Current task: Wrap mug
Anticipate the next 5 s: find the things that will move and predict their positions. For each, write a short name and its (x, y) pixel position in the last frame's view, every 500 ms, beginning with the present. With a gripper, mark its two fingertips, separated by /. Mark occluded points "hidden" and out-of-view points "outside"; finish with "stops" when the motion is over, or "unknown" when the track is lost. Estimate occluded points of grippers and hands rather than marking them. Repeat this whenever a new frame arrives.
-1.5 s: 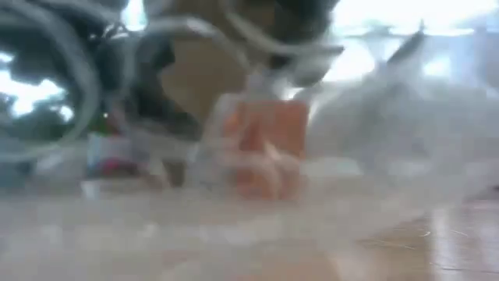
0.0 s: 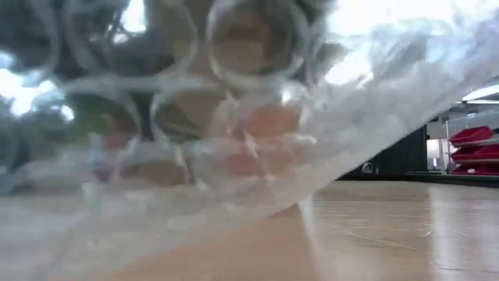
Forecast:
bubble wrap sheet: (207, 113) (199, 116) (192, 119) (203, 126) (249, 148) (246, 148) (226, 146) (234, 150) (274, 182) (291, 192) (290, 194)
left gripper: (207, 134)/(204, 139) (207, 134)/(204, 139) (207, 134)/(204, 139) (208, 135)/(205, 139) (209, 136)/(206, 141) (211, 136)/(208, 141) (212, 129)/(208, 137) (214, 125)/(210, 135) stops
right gripper: (264, 94)/(271, 94) (264, 107)/(271, 107) (264, 121)/(271, 121) (263, 120)/(271, 120) (262, 105)/(269, 105) (262, 121)/(270, 121) (254, 138)/(262, 138) (255, 144)/(263, 144) (250, 117)/(258, 118) (250, 118)/(258, 118) (254, 107)/(261, 109)

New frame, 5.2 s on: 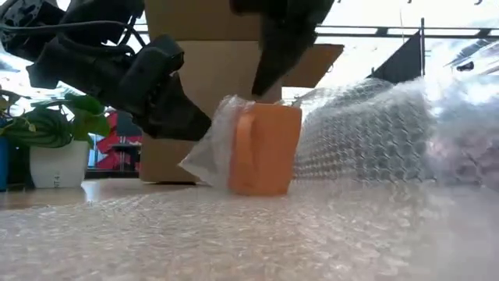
orange mug: (264, 148) (263, 148) (262, 147) (261, 147) (262, 132) (264, 123) (278, 127) (305, 122) (306, 127) (296, 135) (282, 143)
bubble wrap sheet: (288, 199) (290, 197) (292, 196) (292, 196) (292, 194) (283, 188) (275, 184) (279, 187) (264, 191) stops
left gripper: (215, 124)/(209, 139) (215, 126)/(209, 140) (215, 128)/(209, 142) (215, 128)/(209, 142) (202, 114)/(195, 127) (186, 101)/(180, 111) (171, 142)/(162, 146) (148, 201)/(133, 203) (135, 199)/(123, 201) (175, 148)/(166, 152) (228, 85)/(223, 91)
right gripper: (253, 93)/(260, 96) (257, 111)/(264, 113) (262, 129)/(269, 130) (262, 136)/(270, 136) (262, 118)/(271, 119) (260, 109)/(270, 112) (271, 119)/(280, 123) (297, 113)/(306, 111) (304, 107)/(313, 87) (296, 116)/(294, 92) (283, 129)/(269, 105)

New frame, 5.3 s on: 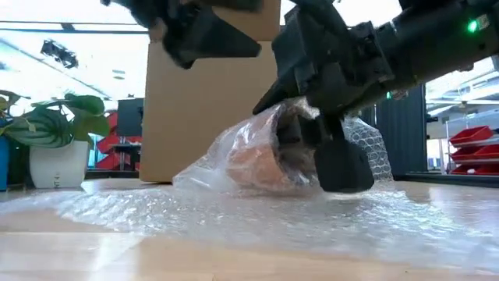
orange mug: (274, 148) (272, 149) (268, 150) (257, 149) (238, 148) (218, 147) (224, 145) (229, 143) (234, 140) (244, 147) (226, 151)
bubble wrap sheet: (261, 187) (256, 197) (253, 201) (254, 196) (256, 188) (257, 180) (236, 180) (216, 180) (195, 180) (185, 170) (174, 181)
left gripper: (260, 47)/(257, 55) (279, 83)/(275, 90) (281, 108)/(276, 114) (254, 121)/(248, 129) (220, 147)/(213, 156) (186, 173)/(179, 182) (195, 173)/(189, 183) (205, 172)/(200, 185) (215, 172)/(211, 187) (211, 164)/(205, 177) (181, 159)/(175, 168)
right gripper: (276, 137)/(253, 112) (276, 132)/(269, 100) (298, 122)/(303, 89) (320, 106)/(327, 81) (295, 91)/(301, 74) (269, 76)/(274, 67) (257, 73)/(259, 64) (246, 70)/(244, 61) (234, 67)/(229, 58) (221, 84)/(220, 75) (216, 111)/(220, 99)

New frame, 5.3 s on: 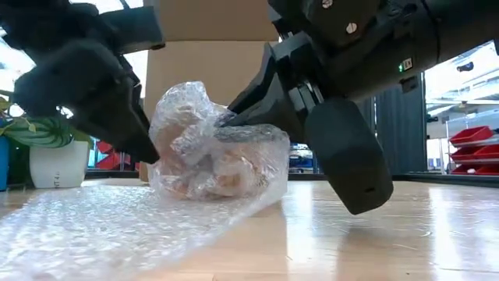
orange mug: (212, 153) (217, 152) (228, 153) (238, 155) (236, 155) (231, 155) (224, 155) (222, 155) (219, 154) (218, 152) (248, 149)
bubble wrap sheet: (168, 191) (173, 194) (220, 191) (253, 184) (246, 176) (232, 170) (203, 169) (193, 169) (198, 169) (189, 156) (188, 125)
left gripper: (159, 157)/(153, 163) (190, 175)/(183, 182) (209, 184)/(202, 191) (208, 143)/(201, 149) (217, 106)/(211, 112) (211, 103)/(205, 109) (194, 146)/(188, 152) (190, 180)/(184, 187) (194, 187)/(186, 194) (192, 188)/(184, 195) (159, 169)/(145, 179)
right gripper: (214, 129)/(221, 116) (201, 129)/(208, 113) (203, 135)/(211, 118) (235, 159)/(238, 139) (284, 116)/(275, 100) (327, 126)/(313, 107) (305, 146)/(294, 123) (283, 144)/(272, 118) (271, 151)/(262, 123) (254, 147)/(253, 125) (285, 137)/(286, 124)

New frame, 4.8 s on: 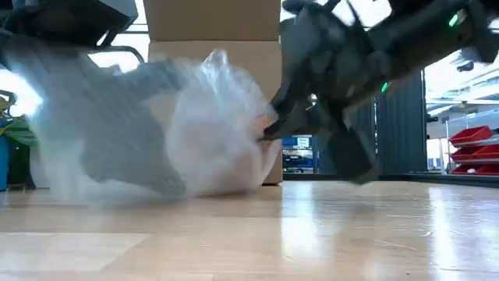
orange mug: (223, 150) (285, 149) (316, 148) (317, 148) (318, 148) (315, 145) (317, 139) (333, 134) (347, 131) (321, 137) (289, 144)
bubble wrap sheet: (168, 133) (218, 113) (236, 101) (232, 98) (246, 100) (278, 111) (302, 113) (319, 112) (326, 110) (292, 135) (257, 160)
left gripper: (187, 187)/(179, 195) (118, 143)/(94, 155) (90, 125)/(54, 135) (151, 167)/(145, 174) (201, 121)/(195, 127) (238, 26)/(231, 31) (301, 38)/(295, 44) (331, 40)/(325, 46) (331, 33)/(325, 39) (310, 29)/(304, 36) (286, 31)/(280, 37)
right gripper: (260, 137)/(264, 125) (322, 137)/(320, 124) (359, 142)/(353, 127) (361, 143)/(354, 127) (363, 143)/(356, 128) (362, 140)/(355, 125) (373, 123)/(362, 109) (404, 110)/(385, 94) (431, 107)/(402, 86) (402, 108)/(378, 87) (371, 116)/(352, 96)

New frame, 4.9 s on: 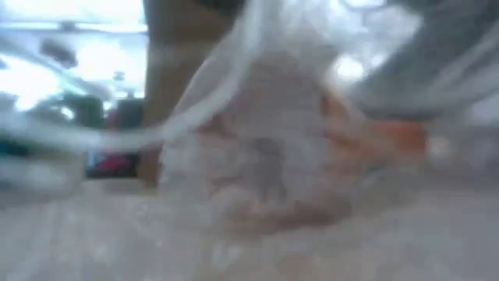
orange mug: (292, 144) (277, 143) (274, 144) (269, 145) (278, 145) (295, 144) (290, 146) (295, 156) (292, 153) (290, 145) (306, 146)
bubble wrap sheet: (257, 160) (255, 160) (253, 160) (266, 176) (250, 183) (217, 158) (232, 180) (265, 199) (281, 195) (191, 121) (218, 133)
left gripper: (288, 27)/(282, 34) (277, 44)/(271, 51) (267, 54)/(261, 61) (262, 57)/(255, 65) (223, 86)/(217, 94) (139, 119)/(131, 129) (178, 158)/(171, 168) (238, 185)/(231, 201) (259, 183)/(253, 190) (226, 147)/(220, 156) (220, 125)/(214, 133)
right gripper: (366, 109)/(351, 90) (389, 143)/(356, 123) (409, 147)/(362, 131) (392, 155)/(343, 142) (376, 172)/(338, 157) (351, 114)/(333, 102) (350, 168)/(331, 149) (366, 194)/(331, 184) (370, 183)/(347, 173) (352, 41)/(340, 31) (398, 71)/(371, 58)

